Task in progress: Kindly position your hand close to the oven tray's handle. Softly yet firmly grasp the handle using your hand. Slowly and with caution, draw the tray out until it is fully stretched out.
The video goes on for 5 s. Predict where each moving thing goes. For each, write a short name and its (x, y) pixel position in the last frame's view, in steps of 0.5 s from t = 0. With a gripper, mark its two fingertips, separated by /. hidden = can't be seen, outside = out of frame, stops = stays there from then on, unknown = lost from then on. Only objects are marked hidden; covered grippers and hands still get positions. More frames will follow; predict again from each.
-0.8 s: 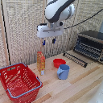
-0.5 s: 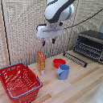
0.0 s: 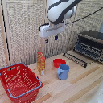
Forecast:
gripper: (56, 40)/(48, 42) (57, 37)/(50, 41) (61, 37)/(53, 42) (66, 39)/(58, 44) (70, 43)/(63, 49) (73, 42)/(67, 49) (77, 41)/(71, 47) (76, 40)/(72, 47) (82, 41)/(77, 47) (87, 44)/(82, 50) (92, 45)/(86, 51)

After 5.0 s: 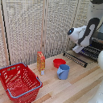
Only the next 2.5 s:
dark metal oven tray: (93, 48) (93, 48) (93, 48) (93, 48) (92, 49) (89, 50)
gripper: (92, 45)/(86, 51) (93, 47)/(87, 53) (95, 47)/(89, 52) (93, 48)/(91, 50) (91, 49)/(91, 49) (87, 51)/(86, 51)

